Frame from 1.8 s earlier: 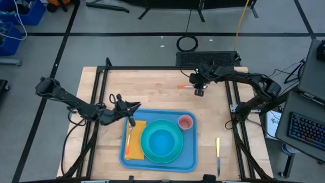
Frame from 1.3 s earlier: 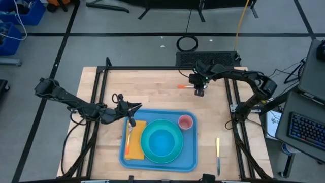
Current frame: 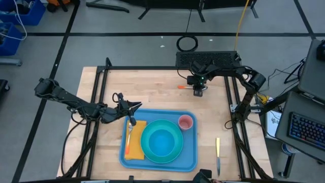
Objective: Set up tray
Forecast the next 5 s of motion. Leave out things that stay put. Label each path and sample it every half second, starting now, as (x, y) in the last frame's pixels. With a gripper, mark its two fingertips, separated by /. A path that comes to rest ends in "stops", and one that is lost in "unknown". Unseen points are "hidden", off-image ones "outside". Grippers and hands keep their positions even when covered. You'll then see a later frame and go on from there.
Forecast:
orange-handled spoon: (192, 87) (192, 86) (188, 87) (180, 89) (169, 94) (164, 103) (164, 105) (163, 108) stops
robot's left gripper: (142, 102)/(142, 103) (142, 102)/(142, 103) (142, 102)/(142, 103) (143, 105)/(144, 107) (145, 113)/(145, 114) (145, 114)/(146, 115) (147, 113)/(147, 116) (148, 111)/(149, 116) (152, 114)/(152, 118) (156, 117)/(157, 122) (156, 117)/(157, 121)
robot's right gripper: (194, 90)/(194, 88) (194, 88)/(194, 88) (189, 84)/(189, 84) (180, 87)/(180, 87) (171, 91)/(171, 91) (166, 101)/(166, 101) (166, 101)/(166, 101) (165, 104)/(165, 104) stops

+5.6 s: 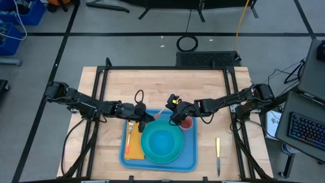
orange-handled spoon: (165, 108) (165, 109) (165, 106) (164, 104) (163, 104) (161, 103) (160, 103) (152, 108) (143, 116) (142, 127) (143, 135)
robot's left gripper: (155, 118)/(155, 119) (155, 115)/(155, 115) (154, 114)/(154, 114) (153, 112)/(153, 112) (153, 113)/(153, 113) (154, 113)/(154, 113) (150, 109)/(150, 109) (142, 120)/(142, 120) (135, 129)/(135, 129) (137, 143)/(137, 143) (139, 150)/(139, 150)
robot's right gripper: (165, 106)/(165, 106) (165, 106)/(164, 104) (167, 100)/(166, 98) (169, 95)/(168, 93) (168, 99)/(168, 97) (165, 110)/(164, 107) (169, 107)/(169, 104) (174, 99)/(175, 96) (173, 100)/(173, 97) (171, 99)/(172, 95) (166, 106)/(167, 103)

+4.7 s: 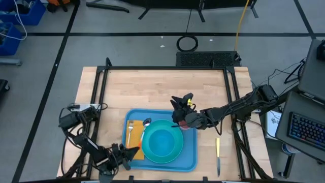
robot's left gripper: (139, 147)/(139, 147) (139, 150)/(139, 150) (139, 150)/(139, 150) (139, 150)/(139, 150) (139, 150)/(139, 150) (140, 150)/(140, 150) (140, 150)/(140, 151) (140, 150)/(140, 151) (140, 150)/(140, 151) (136, 153)/(137, 154) (128, 157)/(129, 160)
robot's right gripper: (171, 99)/(172, 96) (165, 115)/(165, 113) (165, 121)/(165, 118) (160, 124)/(158, 117) (156, 126)/(155, 120) (154, 127)/(153, 120) (150, 128)/(149, 122) (150, 127)/(149, 122) (149, 124)/(149, 124) (149, 123)/(149, 123) (145, 122)/(145, 122)

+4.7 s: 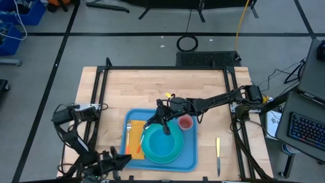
orange-handled spoon: (143, 137) (139, 139) (138, 139) (136, 139) (135, 138) stops
robot's right gripper: (147, 122)/(147, 122) (142, 124)/(142, 124) (135, 127)/(135, 127) stops

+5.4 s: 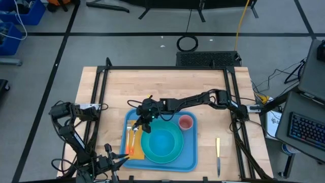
robot's right gripper: (135, 125)/(135, 124) (135, 125)/(135, 124) (135, 124)/(135, 124) (136, 124)/(136, 124) (135, 125)/(135, 122) (135, 123)/(135, 120) (139, 121)/(140, 119) (142, 119)/(142, 118) (141, 121)/(142, 119) (140, 122)/(141, 119) (139, 123)/(140, 120)

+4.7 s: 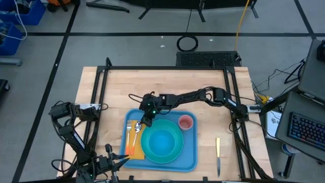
robot's left gripper: (129, 156)/(129, 159) (129, 157)/(130, 159) (135, 152)/(135, 154) (135, 147)/(135, 147) (139, 127)/(139, 127) (141, 123)/(141, 123) (143, 123)/(143, 123) stops
robot's right gripper: (140, 123)/(141, 121) (138, 122)/(138, 120) (138, 124)/(138, 124) (151, 130)/(151, 130) (168, 125)/(168, 125) (171, 124)/(171, 124) stops

